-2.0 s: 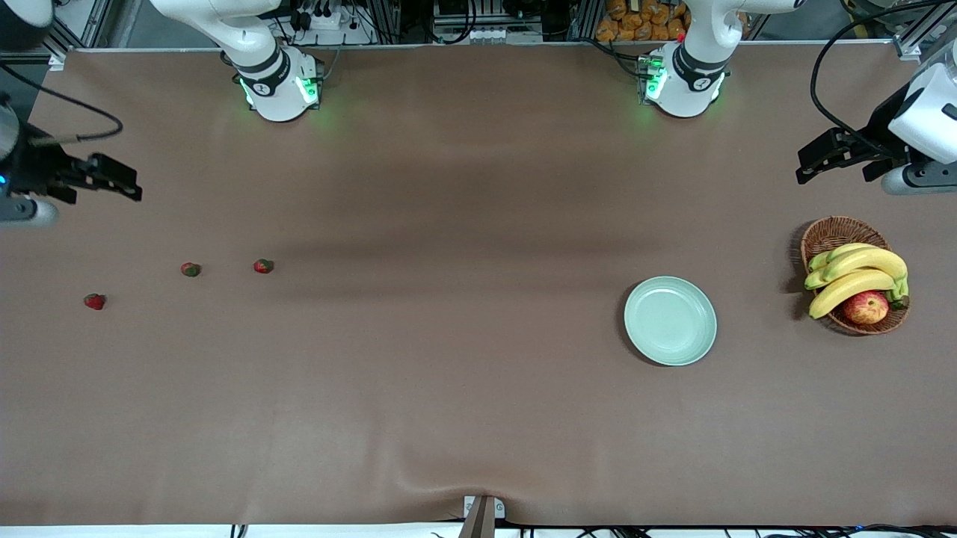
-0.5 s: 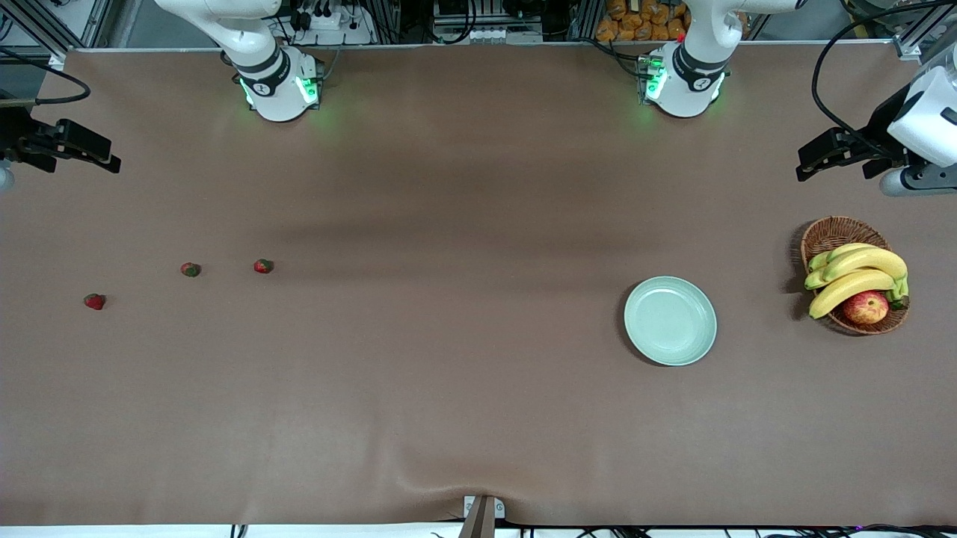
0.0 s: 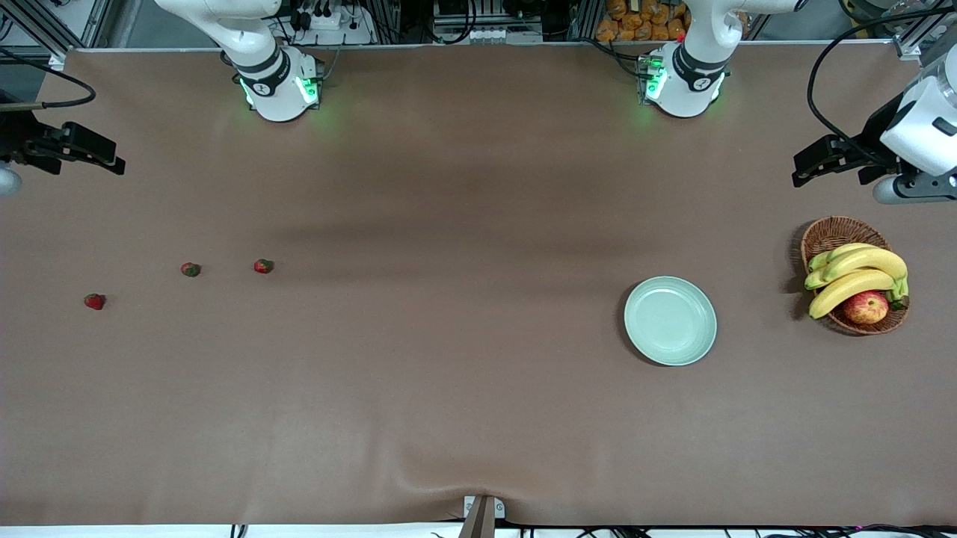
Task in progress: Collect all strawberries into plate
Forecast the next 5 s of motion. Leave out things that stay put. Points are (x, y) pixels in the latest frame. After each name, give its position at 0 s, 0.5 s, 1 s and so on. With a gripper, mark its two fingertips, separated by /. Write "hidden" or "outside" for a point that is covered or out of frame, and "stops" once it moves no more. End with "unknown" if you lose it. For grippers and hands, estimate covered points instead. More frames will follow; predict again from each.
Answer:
red strawberry: (263, 266) (263, 266) (263, 266) (263, 266) (263, 266) (263, 266) (263, 266) (263, 266) (272, 270) (323, 273) (413, 287)
robot's left gripper: (796, 182)/(858, 179) (795, 187)/(856, 183) (793, 191)/(854, 187) (795, 191)/(856, 187) (797, 192)/(858, 187) (797, 192)/(857, 187) (793, 192)/(853, 188) (789, 195)/(848, 191) stops
robot's right gripper: (64, 169)/(124, 169) (123, 206)/(175, 207) (184, 231)/(228, 231) (213, 242)/(253, 247) (232, 254)/(268, 263) (236, 257)/(271, 268) (240, 257)/(270, 266) (253, 259)/(266, 263) (262, 266)/(275, 269) (315, 270)/(329, 271) (407, 286)/(421, 284)

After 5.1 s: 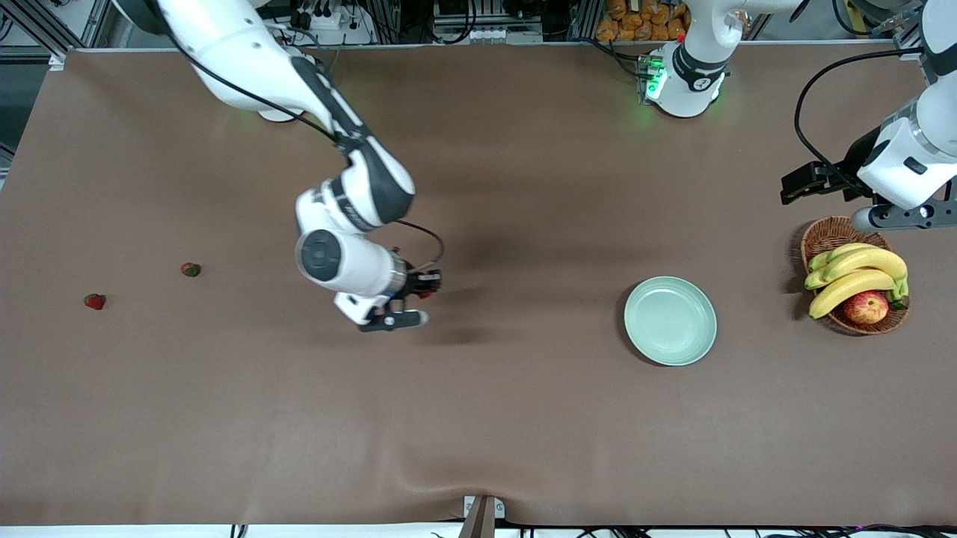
red strawberry: (426, 288) (484, 294) (507, 293) (508, 298) (508, 300) (508, 300) (508, 300) hidden hidden (508, 300) (508, 300)
robot's left gripper: (785, 200)/(843, 195) (783, 203)/(841, 198) (780, 206)/(837, 201) (770, 215)/(826, 211) (733, 223)/(786, 217) (682, 236)/(733, 225) (605, 259)/(650, 241) (524, 284)/(569, 276) (496, 301)/(537, 302) (476, 293)/(515, 297) (484, 296)/(515, 302)
robot's right gripper: (417, 289)/(431, 286) (477, 300)/(491, 296) (494, 298)/(513, 291) (479, 310)/(515, 299) (418, 323)/(458, 317) (314, 316)/(357, 313) (208, 307)/(252, 300) (135, 291)/(176, 274) (140, 284)/(175, 261) (156, 278)/(190, 255) (161, 276)/(193, 253)

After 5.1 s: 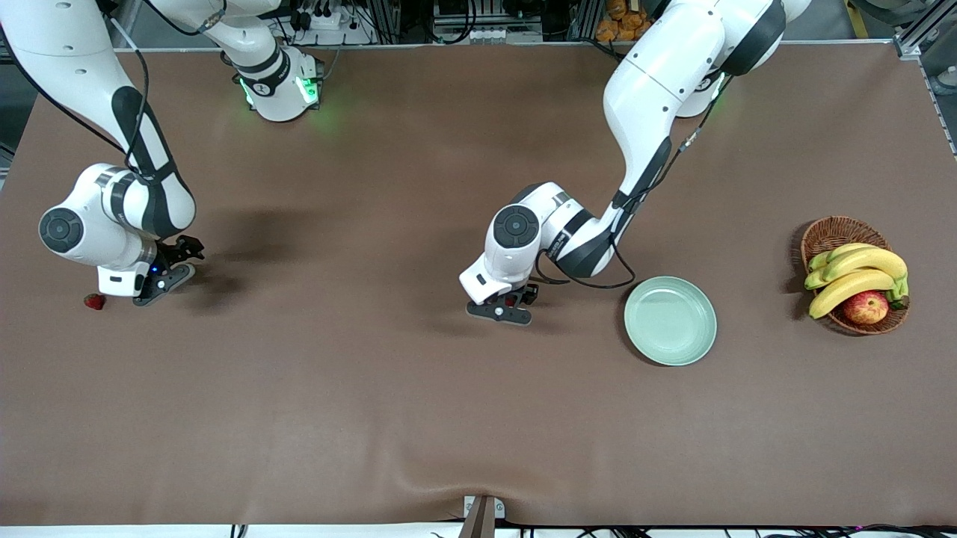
red strawberry: (508, 300) (508, 300) (508, 300) hidden hidden hidden hidden (677, 293) hidden hidden (682, 312)
dark red strawberry: (190, 269) hidden hidden hidden hidden hidden hidden hidden (478, 257) stops
robot's left gripper: (486, 297)/(514, 302) (491, 299)/(514, 303) (494, 299)/(512, 302) (507, 302)/(521, 304) (603, 296)/(618, 296) (669, 296)/(684, 293) (672, 303)/(695, 300) (675, 318)/(719, 309) (657, 313)/(705, 307) (602, 298)/(647, 286) (522, 266)/(560, 244)
robot's right gripper: (162, 276)/(194, 253) (173, 271)/(191, 258) (177, 274)/(188, 267) (204, 307)/(214, 297) (296, 314)/(304, 302) (394, 311)/(402, 299) (448, 279)/(457, 270) (456, 270)/(466, 262) (416, 295)/(449, 273) (277, 318)/(310, 294) (140, 310)/(173, 285)

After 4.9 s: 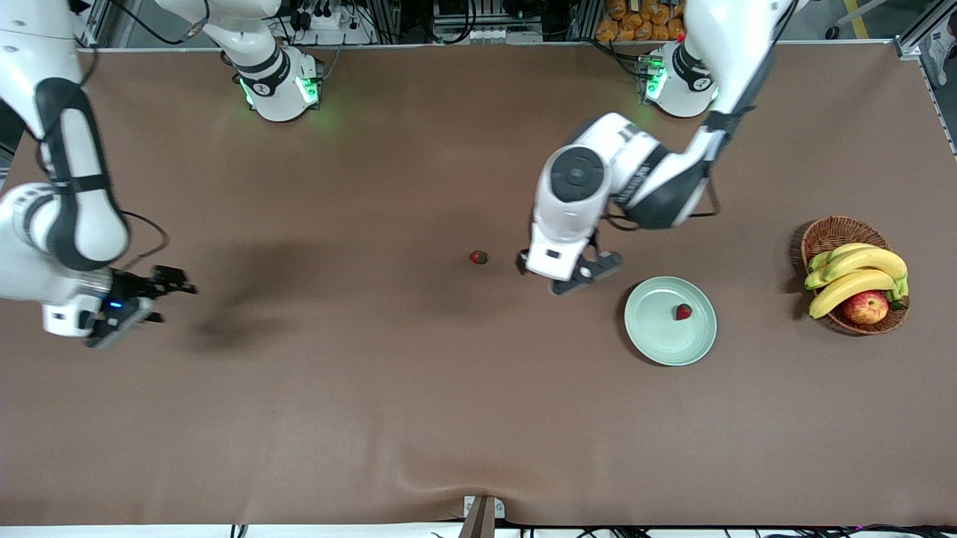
dark red strawberry: (478, 257) hidden hidden hidden hidden hidden hidden hidden hidden (648, 324) (642, 327)
red strawberry: hidden (94, 302) (94, 302) (94, 302) (94, 302) (93, 303) (108, 316) (172, 337) (284, 332) (396, 328) (461, 325)
robot's left gripper: (534, 270)/(574, 250) (474, 263)/(504, 236) (463, 274)/(485, 244) (468, 273)/(483, 241) (472, 274)/(483, 246) (476, 269)/(482, 253) (505, 294)/(510, 282) (612, 316)/(621, 305) (675, 319)/(687, 310) (672, 325)/(697, 307) (679, 332)/(714, 306)
robot's right gripper: (160, 315)/(191, 289) (78, 292)/(115, 272) (67, 295)/(107, 283) (59, 300)/(99, 290) (61, 300)/(97, 292) (77, 299)/(91, 295) (85, 318)/(99, 312) (169, 344)/(180, 334) (299, 346)/(308, 334) (399, 337)/(409, 326) (462, 324)/(472, 314)

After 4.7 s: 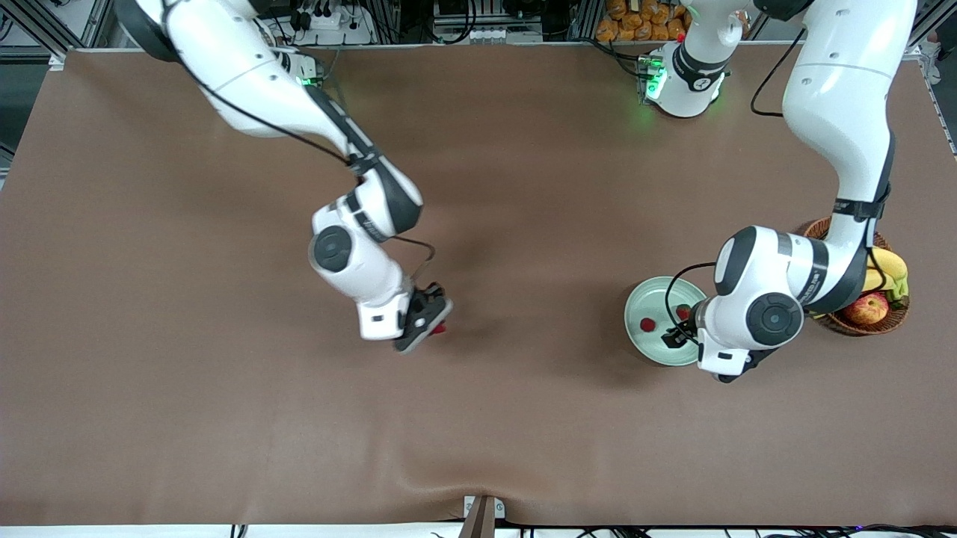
red strawberry: (438, 326) (475, 324) (480, 327) (480, 327) (480, 327) (480, 327) (480, 327) (480, 327) (480, 327) (480, 327) hidden
robot's left gripper: (673, 332)/(706, 307) (681, 330)/(717, 303) (684, 328)/(722, 300) (645, 318)/(681, 289) (559, 314)/(591, 285) (520, 340)/(539, 306) (487, 344)/(499, 310) (476, 345)/(486, 314) (474, 341)/(483, 312) (475, 336)/(480, 319) (484, 355)/(488, 343)
robot's right gripper: (429, 330)/(439, 319) (467, 329)/(477, 319) (446, 351)/(476, 326) (385, 355)/(422, 330) (299, 332)/(343, 310) (164, 285)/(217, 271) (67, 227)/(127, 220) (60, 194)/(120, 195) (44, 178)/(106, 179) (25, 171)/(90, 173) (23, 174)/(88, 176)

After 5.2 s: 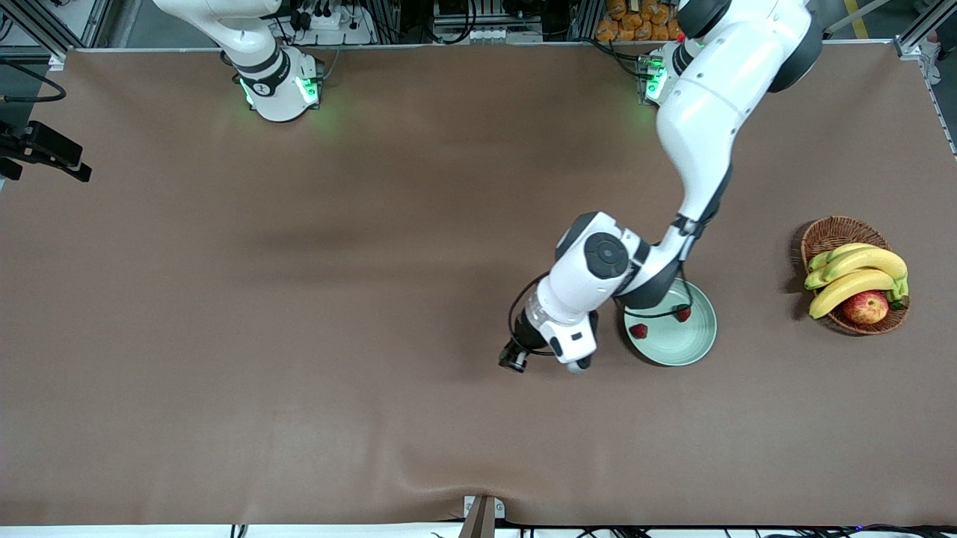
robot's left gripper: (503, 365)/(507, 351) (548, 358)/(554, 344) (621, 331)/(632, 322) (678, 320)/(690, 313) (685, 327)/(699, 320) (697, 335)/(734, 317) (732, 272)/(784, 251) (749, 243)/(808, 229) (805, 209)/(870, 199) (816, 188)/(881, 178) (809, 172)/(872, 163)

